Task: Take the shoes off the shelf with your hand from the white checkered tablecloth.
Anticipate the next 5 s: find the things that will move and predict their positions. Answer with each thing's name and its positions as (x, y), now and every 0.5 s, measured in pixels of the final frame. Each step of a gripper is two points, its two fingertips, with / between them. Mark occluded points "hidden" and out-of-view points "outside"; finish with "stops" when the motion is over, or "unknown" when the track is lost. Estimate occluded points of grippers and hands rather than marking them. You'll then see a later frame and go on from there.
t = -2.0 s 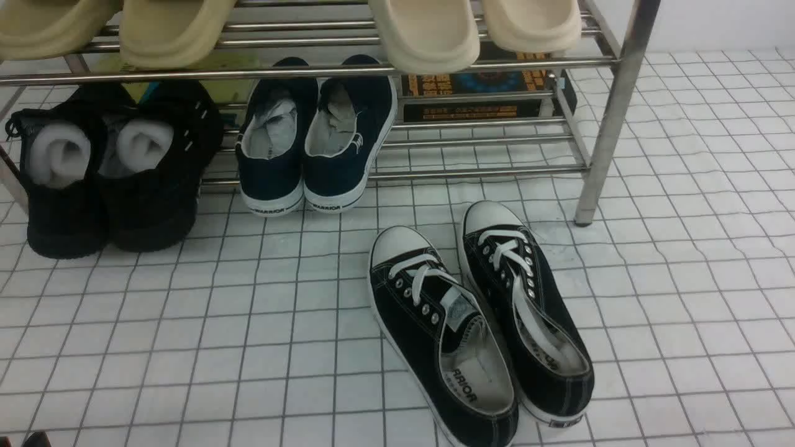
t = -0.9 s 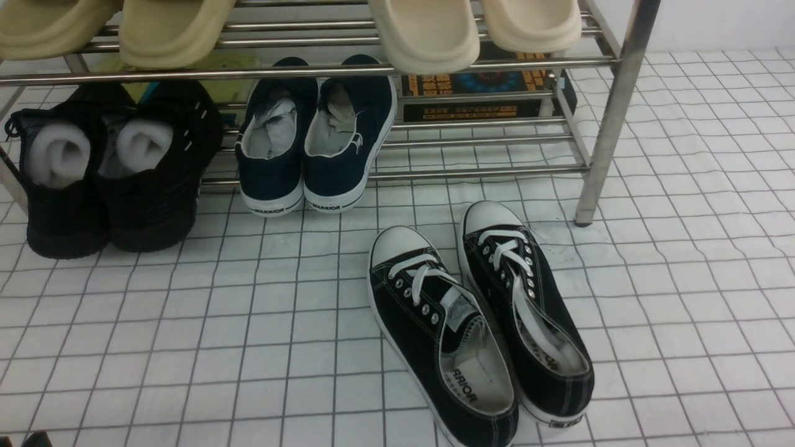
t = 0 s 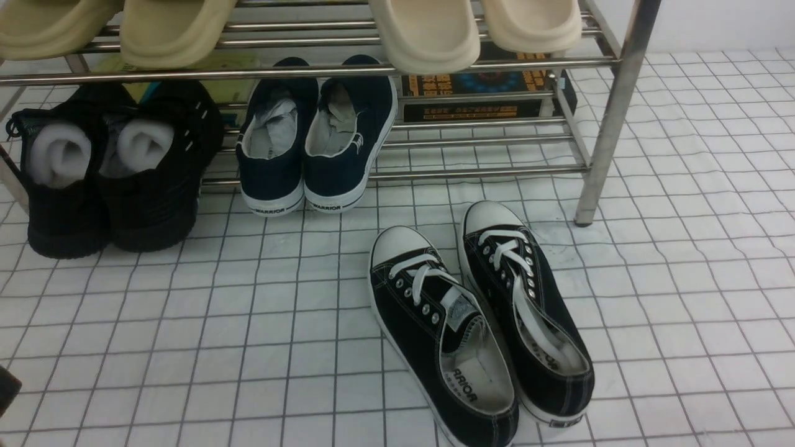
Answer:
black sneaker with white sock: (72, 171) (72, 171) (72, 171) (72, 171) (72, 172) (71, 177) (53, 180) (26, 238) (33, 309) (52, 351) (52, 351)
black sneaker with white sock: (159, 166) (159, 166) (159, 166) (159, 166) (159, 166) (160, 168) (175, 185) (179, 194) stops
robot's left gripper: outside outside outside outside/(38, 152) outside/(37, 178) (36, 230)/(56, 213) outside outside outside outside (100, 242)/(151, 224)

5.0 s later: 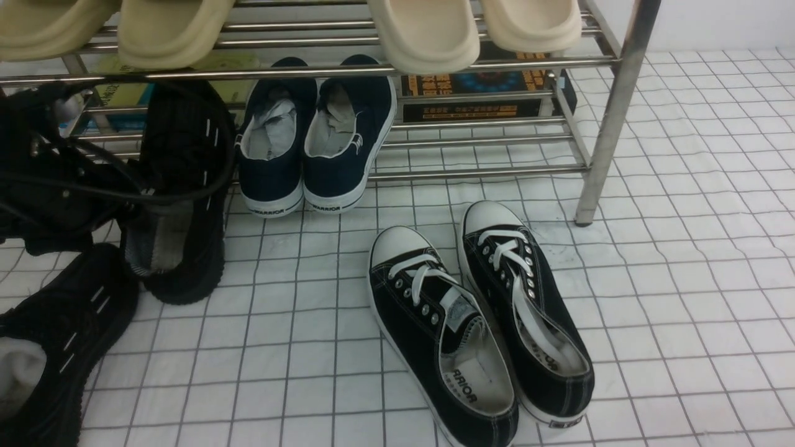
black sneaker with white sock: (179, 194) (178, 240) (178, 286) (178, 326) (180, 344) (181, 351) stops
robot's left gripper: (98, 241)/(149, 222) (147, 242)/(154, 239) (122, 296)/(125, 295) (145, 322)/(147, 321) (104, 345)/(130, 337) (8, 298)/(12, 297) (10, 343)/(12, 343) (30, 406)/(33, 405) (15, 426)/(18, 426) outside outside

